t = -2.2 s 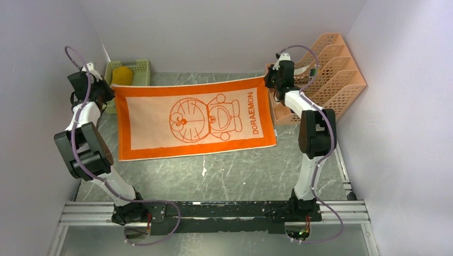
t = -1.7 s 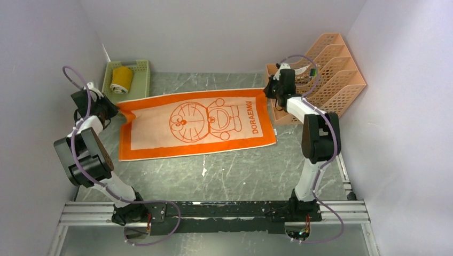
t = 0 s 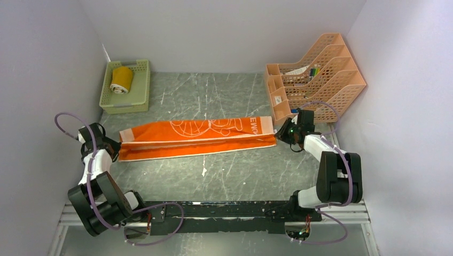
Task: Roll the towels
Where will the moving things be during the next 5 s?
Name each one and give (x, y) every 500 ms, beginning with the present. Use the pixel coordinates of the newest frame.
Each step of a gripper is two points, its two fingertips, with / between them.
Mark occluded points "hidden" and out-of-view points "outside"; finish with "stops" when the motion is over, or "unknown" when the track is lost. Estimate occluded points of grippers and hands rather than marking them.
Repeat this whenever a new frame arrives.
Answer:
robot's left gripper: (118, 149)/(118, 149) (102, 140)/(114, 124) (121, 143)/(128, 135) (119, 138)/(126, 131) (122, 131)/(123, 130) (121, 127)/(121, 127) (112, 121)/(121, 113) (154, 128)/(155, 128) (153, 140)/(153, 140) (158, 127)/(158, 127) (159, 125)/(160, 125)
robot's right gripper: (275, 135)/(279, 137) (275, 120)/(285, 126) (251, 114)/(261, 117) (250, 116)/(260, 119) (250, 121)/(260, 123) (249, 123)/(259, 125) (255, 128)/(265, 130) (258, 133)/(267, 136) (268, 127)/(277, 132) (247, 120)/(258, 119) (210, 146)/(215, 137)

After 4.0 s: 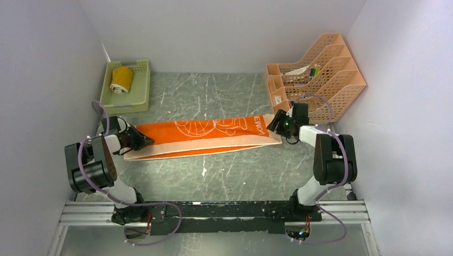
robot's left gripper: (153, 140)/(153, 140) (157, 128)/(158, 128) (159, 125)/(160, 125) (158, 126)/(158, 126) (158, 127)/(158, 127) (158, 127)/(158, 127) (158, 127)/(158, 127) (159, 129)/(159, 129) (172, 143)/(173, 143) stops
robot's right gripper: (268, 127)/(277, 132) (248, 120)/(259, 119) (210, 146)/(215, 137) (206, 150)/(208, 142) (207, 151)/(208, 146) (205, 148)/(206, 144) (206, 146)/(206, 145) (208, 152)/(209, 151) stops

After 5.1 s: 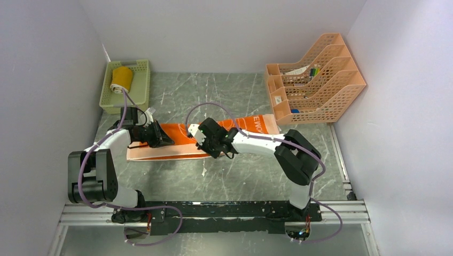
orange cartoon towel: (203, 139) (203, 140) (204, 140) (203, 140) (203, 140) (202, 139) (203, 139) (196, 141) (177, 142) (183, 139) (197, 137)
robot's left gripper: (174, 142)/(174, 142) (155, 132)/(155, 132) (150, 134)/(150, 134) (143, 142)/(143, 142) (124, 130)/(125, 129) (112, 140)/(121, 133) (125, 141)/(131, 137) (130, 141)/(130, 141) (94, 142)/(94, 142) (134, 127)/(134, 127) (211, 120)/(211, 120)
robot's right gripper: (208, 154)/(209, 153) (213, 134)/(219, 128) (240, 121)/(245, 121) (255, 120)/(259, 120) (256, 116)/(262, 117) (247, 108)/(253, 109) (243, 113)/(250, 112) (246, 117)/(254, 115) (244, 121)/(253, 119) stops

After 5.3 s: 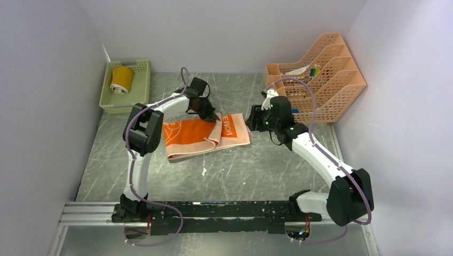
orange cartoon towel: (205, 135) (209, 134) (210, 134) (211, 134) stops
robot's left gripper: (221, 121)/(221, 121) (230, 119)/(230, 119) (237, 118)/(237, 118) (238, 115)/(238, 115) (237, 118)/(242, 109) (211, 101)/(217, 93) (189, 117)/(196, 112) (181, 118)/(188, 113) (178, 119)/(184, 115) stops
robot's right gripper: (246, 123)/(255, 121) (247, 126)/(257, 125) (248, 128)/(258, 127) (249, 131)/(258, 130) (249, 131)/(259, 130) (233, 126)/(242, 123) (234, 115)/(247, 112) (244, 123)/(256, 121) (238, 124)/(247, 121) (235, 122)/(243, 120) (234, 122)/(241, 119)

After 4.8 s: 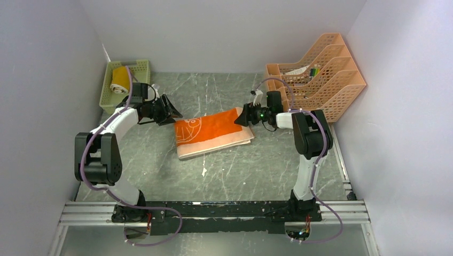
robot's left gripper: (175, 121)/(182, 116) (176, 120)/(182, 115) (177, 120)/(183, 115) (177, 121)/(183, 116) (172, 123)/(177, 119) (168, 123)/(174, 119) (165, 127)/(172, 122) (176, 140)/(184, 135) (185, 145)/(185, 145) (186, 147)/(191, 139) (174, 130)/(185, 123)
robot's right gripper: (234, 122)/(242, 119) (235, 122)/(241, 119) (235, 123)/(240, 121) (238, 122)/(240, 121) (225, 120)/(226, 120) (225, 119)/(226, 119) (237, 120)/(238, 119) (236, 119)/(237, 119) (232, 110)/(233, 110) (224, 103)/(228, 101) (233, 89)/(241, 86)

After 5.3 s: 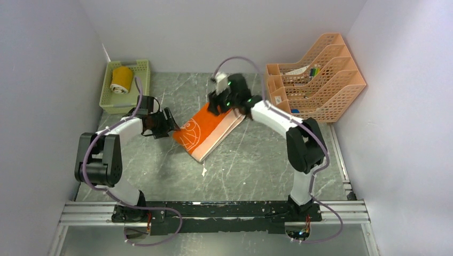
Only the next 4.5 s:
orange cartoon towel: (210, 128) (209, 128) (208, 129) (205, 130) (202, 132) stops
robot's left gripper: (170, 135)/(180, 129) (178, 134)/(178, 134) (178, 147)/(178, 147) (169, 158)/(177, 152) (158, 142)/(168, 136) (159, 143)/(166, 137) (160, 143)/(167, 137) (161, 137)/(169, 131) (175, 139)/(181, 135) (185, 147)/(189, 143)
robot's right gripper: (209, 110)/(216, 104) (193, 147)/(194, 147) (201, 156)/(202, 156) (221, 159)/(222, 157) (191, 165)/(194, 154) (192, 171)/(194, 161) (191, 165)/(191, 164) (194, 163)/(194, 163) (193, 148)/(194, 148) (197, 145)/(197, 145)

